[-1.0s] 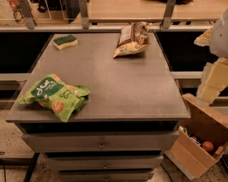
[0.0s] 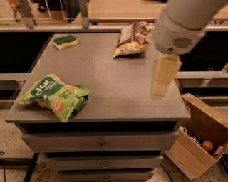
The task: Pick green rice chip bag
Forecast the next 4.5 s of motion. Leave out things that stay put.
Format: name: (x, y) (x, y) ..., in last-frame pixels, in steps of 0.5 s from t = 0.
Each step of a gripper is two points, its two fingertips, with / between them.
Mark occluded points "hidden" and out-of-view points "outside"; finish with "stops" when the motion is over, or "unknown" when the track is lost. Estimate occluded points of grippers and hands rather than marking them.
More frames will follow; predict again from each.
green rice chip bag: (56, 97) (56, 97) (56, 97) (56, 97) (56, 97) (56, 97) (56, 97) (56, 97) (56, 96) (58, 90)
gripper: (156, 99)/(149, 37) (121, 103)/(117, 41) (94, 113)/(93, 49) (73, 121)/(74, 56) (60, 121)/(63, 60) (52, 119)/(56, 62) (50, 117)/(56, 67) (52, 115)/(58, 74) (56, 111)/(59, 87) (58, 101)/(60, 87)

